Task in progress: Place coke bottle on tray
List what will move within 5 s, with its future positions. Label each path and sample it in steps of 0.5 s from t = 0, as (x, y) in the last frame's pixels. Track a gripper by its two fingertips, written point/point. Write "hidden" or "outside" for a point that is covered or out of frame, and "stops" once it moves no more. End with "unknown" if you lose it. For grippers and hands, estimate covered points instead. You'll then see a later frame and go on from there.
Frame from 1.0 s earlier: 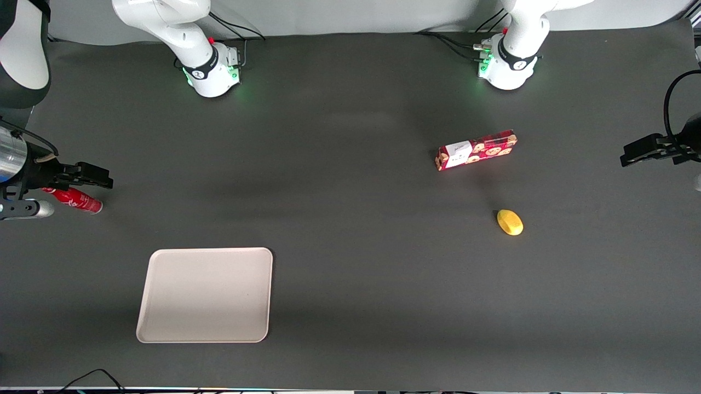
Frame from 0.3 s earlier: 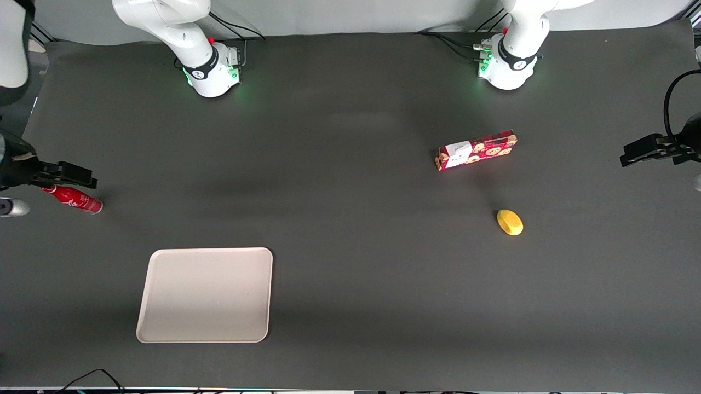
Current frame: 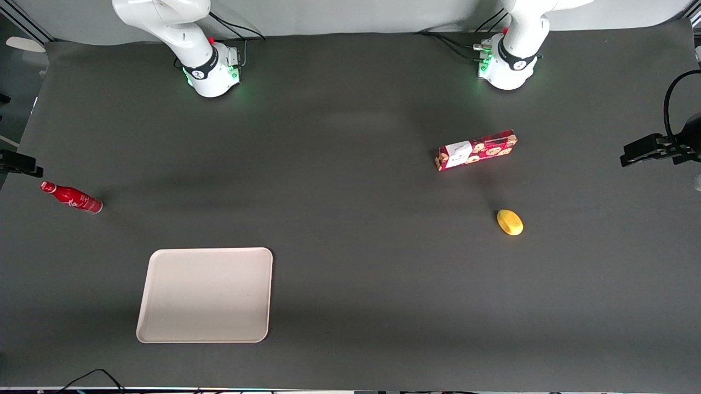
red coke bottle: (74, 198) (74, 198) (74, 198) (74, 198) (74, 198) (74, 198) (74, 199) (74, 201) (63, 203) (56, 201) (91, 215)
gripper: (0, 178)/(43, 175) outside/(27, 179) (21, 188)/(56, 180) (27, 191)/(61, 183) (41, 199)/(67, 191) (38, 196)/(63, 189) (41, 192)/(59, 187) (46, 192)/(57, 189) (35, 197)/(47, 193) (17, 193)/(30, 189) (44, 204)/(60, 199)

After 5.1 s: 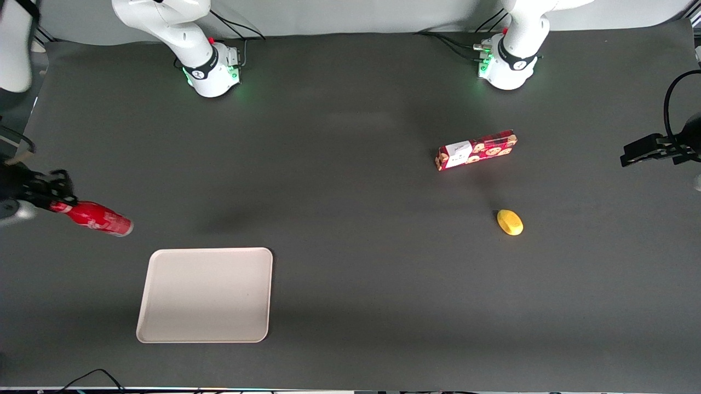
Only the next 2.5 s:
red coke bottle: (96, 218) (139, 267) (146, 275) (152, 281) stops
gripper: (57, 207)/(73, 203) (113, 263)/(127, 260) (127, 279)/(139, 277) (127, 283)/(147, 280) (94, 249)/(132, 250) (108, 165)/(145, 165)

